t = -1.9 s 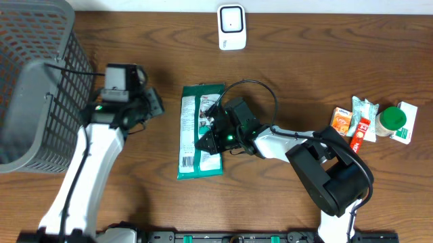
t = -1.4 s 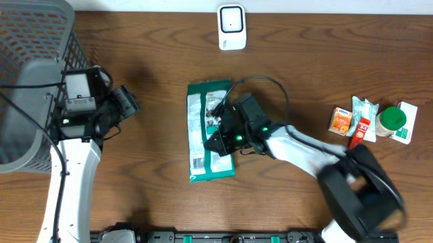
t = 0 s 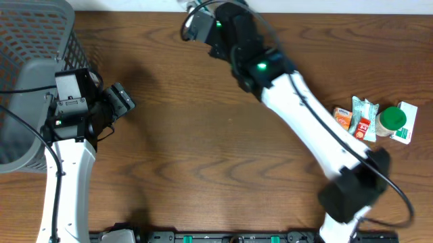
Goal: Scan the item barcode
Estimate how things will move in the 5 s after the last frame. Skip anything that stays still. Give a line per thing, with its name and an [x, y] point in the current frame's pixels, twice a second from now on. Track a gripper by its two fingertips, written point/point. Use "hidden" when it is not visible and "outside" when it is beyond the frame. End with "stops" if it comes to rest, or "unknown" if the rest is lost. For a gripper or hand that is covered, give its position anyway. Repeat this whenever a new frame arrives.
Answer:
green and white flat packet: [206, 3] [204, 11] [202, 19] [204, 14] hidden [295, 62] [317, 89] [317, 97] [311, 100] stops
robot's right gripper: [220, 20]/[220, 20] [216, 2]/[216, 2] [221, 18]/[221, 18] [223, 9]/[223, 9] [246, 21]/[246, 21] [301, 85]/[301, 85] [304, 105]/[332, 103] [309, 88]/[342, 84] [310, 80]/[344, 77] stops

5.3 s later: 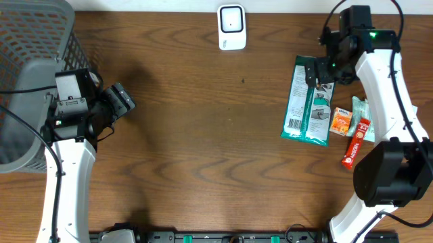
robot's right gripper: [307, 80]/[341, 76] [307, 72]/[347, 62] [316, 84]/[369, 62] [346, 163]/[406, 135] [315, 162]/[363, 140] [300, 147]/[343, 128] [307, 135]/[346, 127] [296, 144]/[333, 134] stops

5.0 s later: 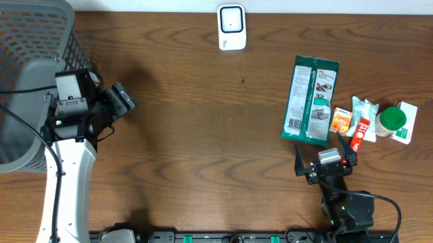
robot's left gripper: [104, 112]/[128, 95] [104, 112]/[127, 94] [82, 110]/[110, 93] [89, 149]/[118, 135] [76, 147]/[107, 141] [80, 128]/[110, 127] [101, 131]/[127, 126] [109, 142]/[136, 135] stops

